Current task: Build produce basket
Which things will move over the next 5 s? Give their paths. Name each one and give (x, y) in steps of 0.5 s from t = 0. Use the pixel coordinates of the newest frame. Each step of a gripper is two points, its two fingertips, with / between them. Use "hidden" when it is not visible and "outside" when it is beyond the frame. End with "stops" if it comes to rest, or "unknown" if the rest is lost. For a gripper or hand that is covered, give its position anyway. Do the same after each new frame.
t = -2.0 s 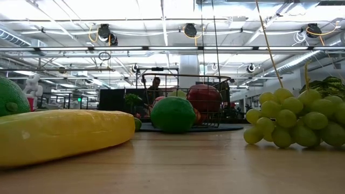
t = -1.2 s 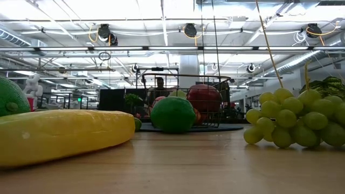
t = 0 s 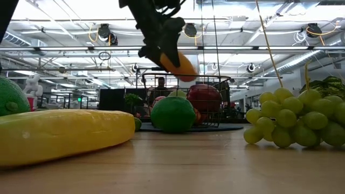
orange mango: (178, 66) (166, 91) stops
robot's left gripper: (170, 71)/(179, 65) (162, 66)/(177, 55) (147, 26)/(154, 14) outside outside outside (52, 32)/outside (64, 53)/(83, 33) (91, 95)/(113, 76) (89, 144)/(133, 115) (100, 147)/(124, 133)
robot's right gripper: outside outside outside/(227, 1) outside/(214, 3) outside/(211, 13) outside/(214, 9) outside/(229, 7) outside/(263, 32) outside/(293, 16) outside/(303, 13) outside/(302, 16)

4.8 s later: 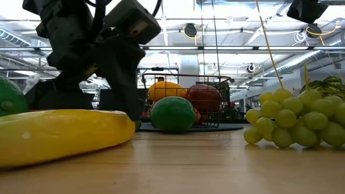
yellow banana: (59, 136) (81, 115) (127, 38) hidden hidden hidden hidden hidden hidden hidden hidden
robot's left gripper: (97, 149)/(131, 127) (127, 135)/(142, 124) (163, 34)/(171, 15) outside outside outside outside outside outside outside outside
robot's right gripper: outside/(303, 14) outside/(295, 19) outside/(275, 17) outside/(237, 2) outside outside outside outside outside outside outside

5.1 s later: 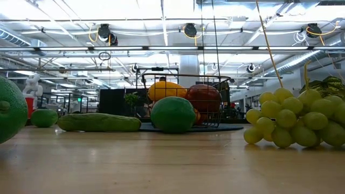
yellow banana: hidden hidden hidden (188, 6) (189, 41) (183, 69) (176, 87) (175, 90) stops
robot's left gripper: outside outside outside (159, 10)/outside (152, 13)/outside (153, 9)/outside (152, 8)/outside (108, 31)/(113, 14) (87, 62)/(78, 49) (85, 101)/(68, 97) (77, 119)/(63, 120)
robot's right gripper: outside outside outside outside (193, 41)/(196, 48) (185, 72)/(189, 77) (184, 70)/(191, 80) (188, 26)/(194, 43) outside/(200, 7) outside outside

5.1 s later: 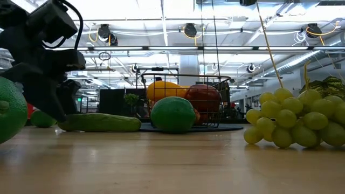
green cucumber: (99, 122) (107, 117) (120, 90) (139, 41) (155, 31) (160, 32) (161, 33) (161, 32) (162, 32) (164, 25) (171, 1)
green lime: (173, 115) (176, 114) (181, 114) (186, 113) (182, 113) stops
robot's left gripper: (78, 120)/(65, 121) (78, 124)/(70, 125) (92, 97)/(87, 95) (116, 37)/(113, 30) (129, 35)/(128, 28) (135, 37)/(135, 30) (136, 38)/(135, 32) (136, 37)/(135, 31) (137, 37)/(136, 31) (137, 34)/(136, 24) (111, 15)/(111, 1)
robot's right gripper: outside outside outside/(190, 8) outside/(190, 13) (189, 11)/(184, 31) (186, 24)/(180, 40) (179, 24)/(177, 33) (179, 20)/(178, 28) (179, 24)/(178, 36) (179, 23)/(179, 31) outside

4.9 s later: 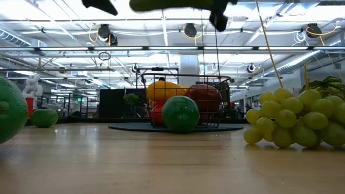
green cucumber: (171, 1) hidden hidden hidden hidden hidden hidden hidden (196, 37) (192, 68) hidden
robot's left gripper: (118, 14)/outside (95, 21)/(95, 13) (101, 16)/(102, 7) (101, 15)/(104, 4) (106, 9)/outside (106, 9)/outside (106, 9)/outside (104, 7)/outside (106, 8)/outside (109, 12)/outside (111, 17)/(117, 6)
robot's right gripper: outside/(188, 3) outside outside outside outside outside outside outside (206, 25)/(209, 29) (196, 68)/(201, 70) (194, 77)/(202, 80)

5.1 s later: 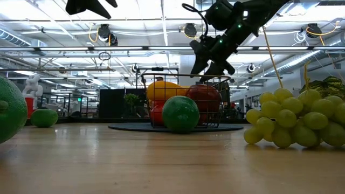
green lime: (4, 110) (4, 110) (4, 110) (4, 110) (4, 110) (6, 111) (23, 97) (58, 34) hidden hidden hidden
robot's left gripper: (111, 18)/(117, 7) (107, 18)/(112, 6) (95, 9)/outside outside (22, 48)/outside (20, 114)/outside (33, 130)/outside (86, 54)/(91, 14) outside outside outside
robot's right gripper: (192, 76)/(201, 80) (191, 40)/(200, 54) (208, 9)/(214, 32) outside/(222, 21) outside/(232, 9) outside outside outside outside outside outside

